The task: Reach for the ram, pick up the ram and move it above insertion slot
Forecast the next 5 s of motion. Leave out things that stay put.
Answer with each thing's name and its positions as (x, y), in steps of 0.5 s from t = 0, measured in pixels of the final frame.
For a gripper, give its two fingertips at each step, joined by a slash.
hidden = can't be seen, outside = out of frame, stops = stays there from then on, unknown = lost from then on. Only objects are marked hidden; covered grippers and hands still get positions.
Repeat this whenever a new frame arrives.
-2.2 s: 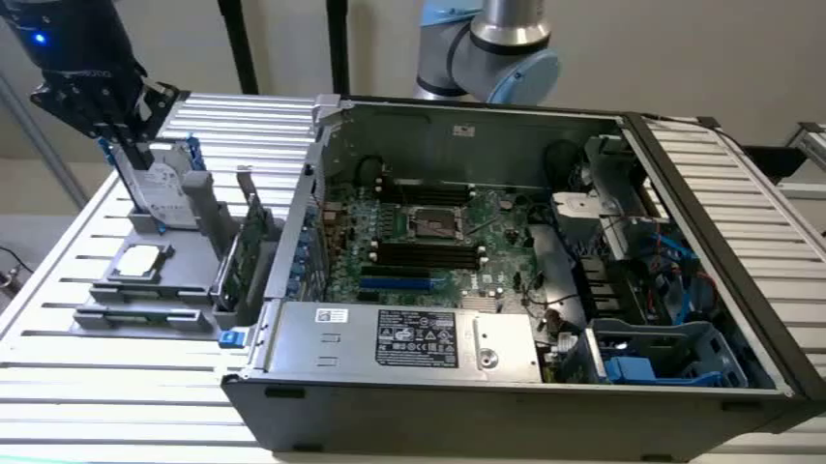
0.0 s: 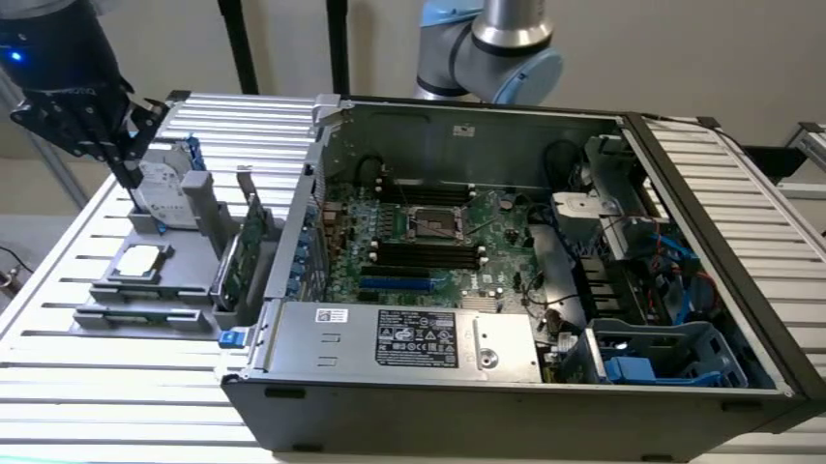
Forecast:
gripper: (137, 181)/(137, 181) (129, 195)/(128, 195) (121, 208)/(121, 208) (118, 213)/(118, 213) stops

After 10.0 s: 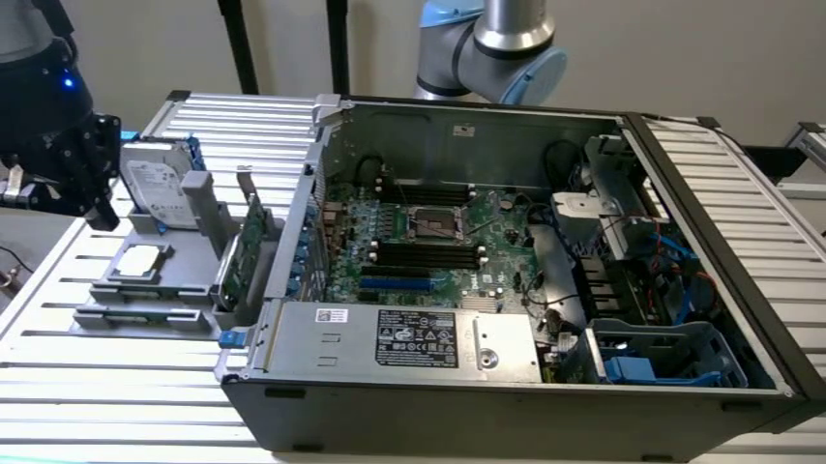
gripper: (109, 227)/(109, 228) (109, 228)/(109, 228) (109, 228)/(108, 229) (113, 225)/(106, 235) (116, 227)/(107, 243) (118, 234)/(109, 249) (119, 240)/(110, 255) (120, 247)/(111, 262) (122, 254)/(113, 269) (125, 262)/(115, 278) (127, 270)/(118, 286)

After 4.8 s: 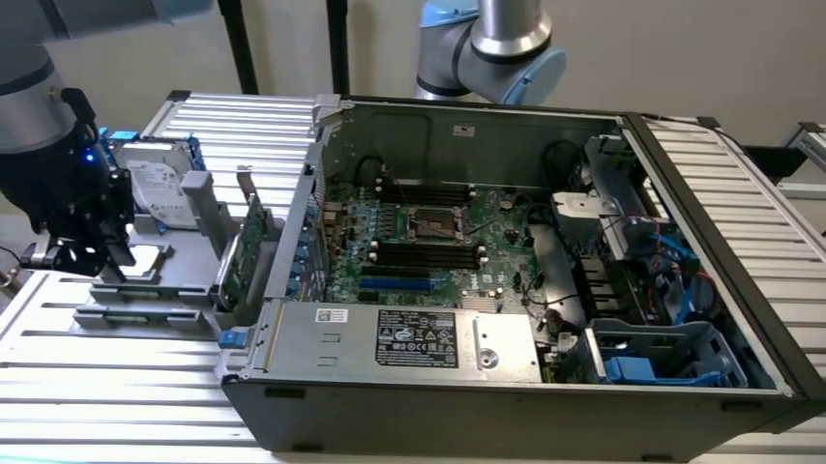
gripper: (126, 267)/(117, 283) (128, 275)/(118, 290) (129, 282)/(119, 298) (130, 289)/(121, 305) (133, 293)/(124, 309) (137, 298)/(127, 314) (140, 302)/(131, 318) (142, 305)/(133, 321) stops

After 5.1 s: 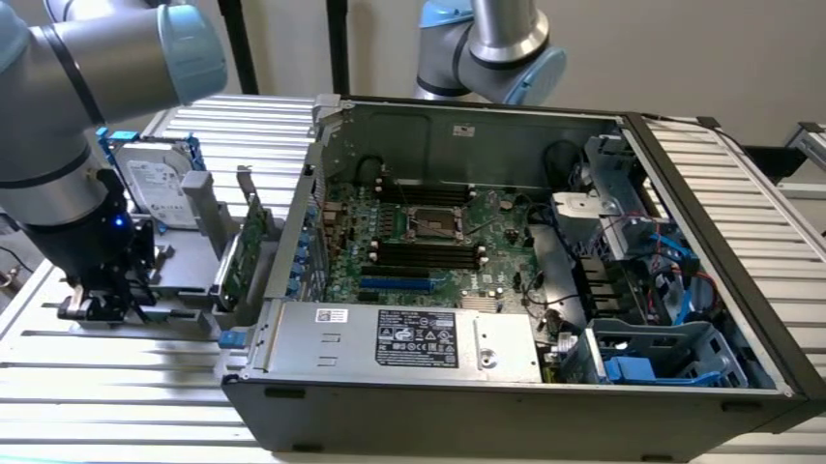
green RAM stick: (139, 318) (139, 318) (140, 317) (141, 316) (141, 316) (141, 316) (141, 316) (140, 314) (137, 310) (133, 305) (127, 294)
gripper: (147, 308)/(138, 324) (148, 309)/(140, 325) (149, 310)/(141, 325) (146, 316)/(144, 319) (146, 317)/(145, 319) (146, 317)/(145, 319) (146, 317)/(145, 319) (145, 316)/(144, 318) (143, 312)/(142, 315) (140, 307)/(138, 309) (134, 297)/(132, 299)

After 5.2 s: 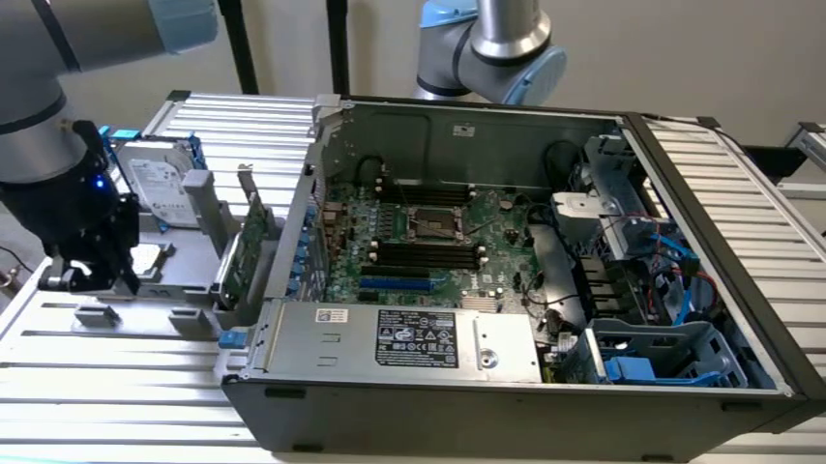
green RAM stick: (125, 290) (123, 279) (121, 266) (123, 250) (128, 235) (136, 218) (146, 201) (165, 187) (189, 180) (215, 176) (241, 174)
gripper: (131, 292)/(130, 295) (127, 280)/(126, 282) (126, 266)/(125, 269) (131, 252)/(130, 254) (139, 236)/(138, 238) (148, 218)/(146, 221) (159, 200)/(158, 202) (181, 185)/(179, 187) (206, 177)/(205, 180) (233, 173)/(232, 176) (260, 172)/(260, 174)

